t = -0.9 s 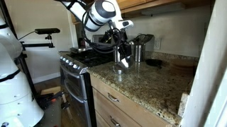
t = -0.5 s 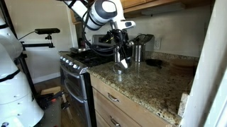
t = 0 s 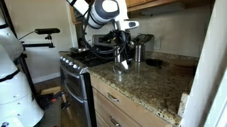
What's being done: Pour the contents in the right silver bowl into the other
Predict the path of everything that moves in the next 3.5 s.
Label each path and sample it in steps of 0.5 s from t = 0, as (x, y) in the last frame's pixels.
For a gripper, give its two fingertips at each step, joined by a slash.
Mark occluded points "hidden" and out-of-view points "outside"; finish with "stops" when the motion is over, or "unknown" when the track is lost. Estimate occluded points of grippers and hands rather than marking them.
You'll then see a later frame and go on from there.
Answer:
silver bowl: (123, 65) (123, 66) (127, 67) (130, 68) (132, 71) (133, 74) (133, 76) (133, 77)
gripper: (130, 64)/(129, 64) (132, 64)/(131, 64) (134, 66)/(133, 66) (139, 71)/(138, 71) (140, 74)/(139, 74) (139, 77)/(138, 77) (143, 79)/(139, 77) (146, 79)/(136, 76)

